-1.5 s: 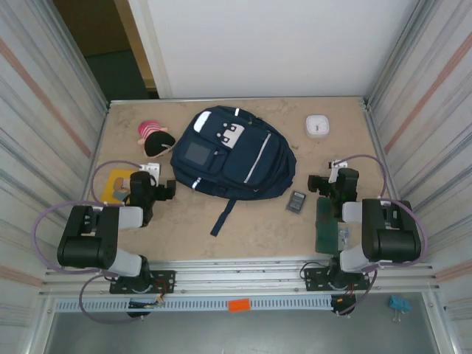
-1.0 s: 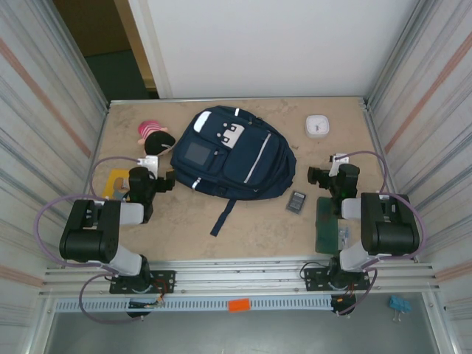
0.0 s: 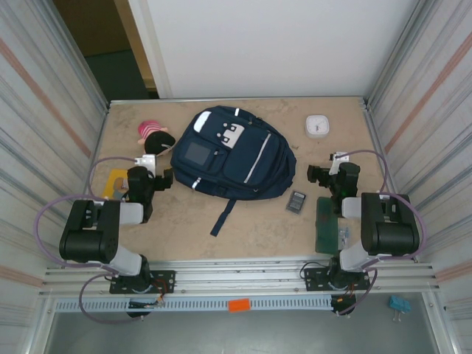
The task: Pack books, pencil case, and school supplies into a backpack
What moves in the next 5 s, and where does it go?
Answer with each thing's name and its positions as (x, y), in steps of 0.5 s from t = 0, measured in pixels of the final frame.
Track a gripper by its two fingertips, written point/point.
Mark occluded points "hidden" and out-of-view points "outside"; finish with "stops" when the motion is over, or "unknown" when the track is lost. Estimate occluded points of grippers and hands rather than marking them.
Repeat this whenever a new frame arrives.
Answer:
navy blue backpack: (233, 153) (233, 154) (233, 156) (230, 159) (219, 173) (219, 181) (221, 182) (218, 180) (215, 174) (217, 189) (211, 192)
plush doll with pink stripes: (156, 139) (156, 139) (156, 139) (155, 138) (151, 133) stops
robot's left gripper: (140, 167)/(166, 167) (132, 147)/(157, 143) (165, 170)/(182, 165) (185, 179)/(198, 173) (175, 163)/(188, 156) (182, 148)/(201, 152) (223, 183)/(233, 203) (242, 180)/(252, 204) (250, 183)/(253, 190) (235, 183)/(235, 184) (219, 181)/(220, 182)
robot's right gripper: (315, 164)/(339, 166) (289, 105)/(315, 100) (265, 131)/(281, 129) (260, 154)/(273, 155) (232, 192)/(247, 193) (250, 177)/(264, 178) (265, 188)/(278, 191) (270, 193)/(283, 197) (275, 194)/(288, 199) (275, 189)/(289, 190) (263, 200)/(275, 197)

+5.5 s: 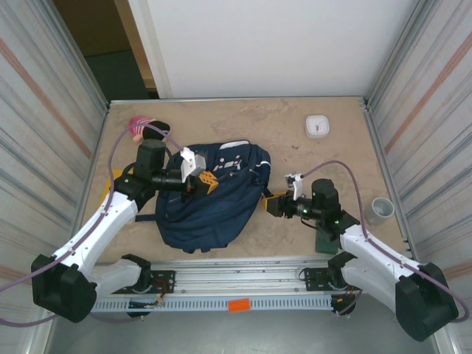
navy blue backpack: (209, 193) (210, 193) (211, 193) (211, 189) (210, 182) (208, 176) (208, 173) (208, 176) (209, 179) stops
robot's left gripper: (217, 181)/(217, 182) (216, 178)/(216, 180) (218, 178)/(218, 179) (214, 169)/(214, 170) (218, 161)/(219, 162) (224, 157)/(225, 158) (227, 160)/(228, 160) (227, 165)/(228, 166) (197, 162)/(209, 171) (211, 203)/(224, 206) (213, 206)/(221, 207)
robot's right gripper: (263, 199)/(270, 195) (266, 198)/(274, 194) (260, 196)/(263, 193) (262, 196)/(262, 196) (245, 200)/(245, 200) (234, 203)/(234, 203) (231, 200)/(239, 201) (238, 190)/(244, 193) (233, 184)/(234, 184) (225, 185)/(226, 185) (225, 188)/(226, 188)

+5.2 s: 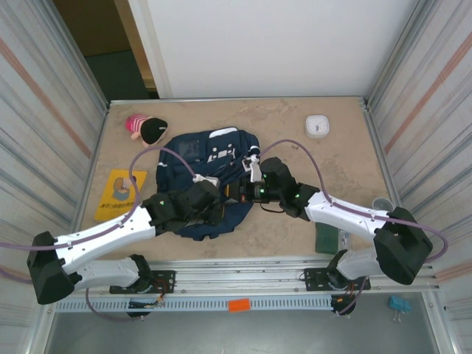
navy blue backpack: (207, 181) (211, 182) (218, 179) (225, 177) (232, 174) (234, 182) (235, 189) (232, 184) (229, 170) (229, 162) (229, 162)
robot's left gripper: (215, 207)/(220, 208) (214, 207)/(214, 207) (201, 206)/(201, 206) (211, 204)/(212, 204) (206, 202)/(206, 202) (196, 194)/(197, 194) (181, 184)/(182, 184) (173, 174)/(184, 172) (173, 174)/(185, 171) (178, 182)/(189, 178) (182, 183)/(193, 179)
robot's right gripper: (226, 188)/(226, 188) (235, 186)/(235, 186) (258, 175)/(258, 175) (239, 188)/(250, 192) (247, 172)/(247, 172) (248, 166)/(249, 166) (248, 166)/(249, 166) (246, 163)/(246, 163) (239, 157)/(240, 157) (233, 185)/(244, 188) (235, 192)/(249, 196)

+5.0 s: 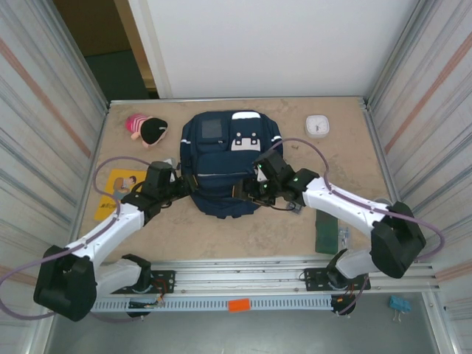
navy blue backpack: (229, 162) (230, 162) (240, 162) (244, 163) stops
yellow book: (120, 195) (120, 195) (120, 195) (120, 195) (123, 195) (136, 193) (141, 195) (153, 199) (165, 205) stops
robot's left gripper: (181, 183)/(193, 179) (191, 184)/(202, 180) (204, 186)/(215, 183) (142, 171)/(160, 157) (125, 197)/(140, 178) (158, 192)/(173, 176) (138, 187)/(152, 169) (163, 197)/(178, 183) (153, 211)/(167, 194) (144, 220)/(157, 202) (148, 220)/(160, 205)
robot's right gripper: (236, 193)/(249, 197) (232, 176)/(243, 179) (249, 182)/(260, 185) (226, 167)/(240, 166) (193, 197)/(206, 192) (202, 192)/(215, 187) (203, 195)/(216, 191) (203, 197)/(216, 192) (197, 199)/(210, 195) (185, 207)/(195, 204) (186, 205)/(189, 204)

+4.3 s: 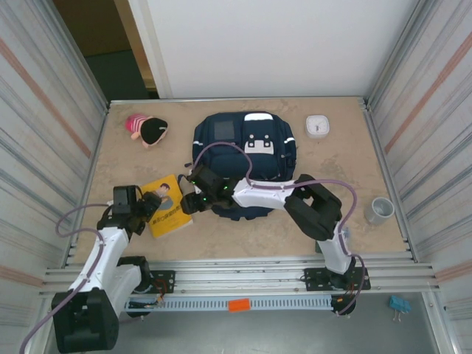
yellow book: (165, 205) (166, 203) (167, 201) (167, 196) (165, 174) (178, 160) (203, 153) (204, 153) (198, 156) (211, 165) (221, 171)
robot's left gripper: (143, 219)/(155, 200) (146, 222)/(160, 205) (152, 215)/(162, 201) (166, 208)/(167, 206) (157, 188)/(159, 185) (187, 170)/(188, 168) (205, 167)/(206, 165) (206, 167)/(206, 165) (201, 170)/(201, 167) (185, 174)/(186, 167) (195, 174)/(198, 166)
robot's right gripper: (185, 204)/(197, 200) (186, 205)/(190, 204) (189, 201)/(192, 201) (189, 201)/(193, 200) (203, 183)/(214, 182) (232, 182)/(243, 184) (231, 183)/(241, 193) (214, 167)/(218, 177) (216, 162)/(216, 164) (229, 170)/(230, 172) (237, 175)/(238, 177)

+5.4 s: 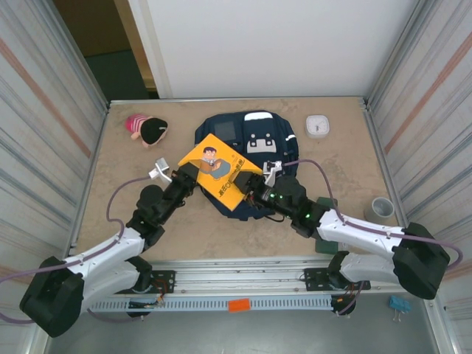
navy blue backpack: (246, 163) (246, 163) (246, 163) (246, 163) (246, 163) (248, 161) (243, 180) (242, 177) (241, 175) stops
yellow book: (221, 171) (245, 165) (290, 166) (298, 174) (300, 179) (302, 180) (306, 176) (322, 178) (294, 174) (265, 169) (237, 164)
robot's left gripper: (199, 162)/(199, 161) (199, 168)/(202, 163) (213, 162)/(229, 168) (219, 168)/(225, 189) (226, 171)/(222, 194) (230, 179)/(230, 180) (230, 199)/(230, 200) (226, 181)/(227, 181) (222, 168)/(223, 169) (220, 162)/(221, 162) (221, 160)/(221, 161)
robot's right gripper: (232, 175)/(235, 182) (244, 174)/(245, 176) (305, 169)/(306, 171) (305, 181)/(306, 184) (308, 184)/(309, 187) (308, 187)/(310, 189) (312, 182)/(314, 184) (328, 186)/(330, 188) (312, 199)/(313, 201) (269, 188)/(271, 190) (244, 169)/(245, 171)

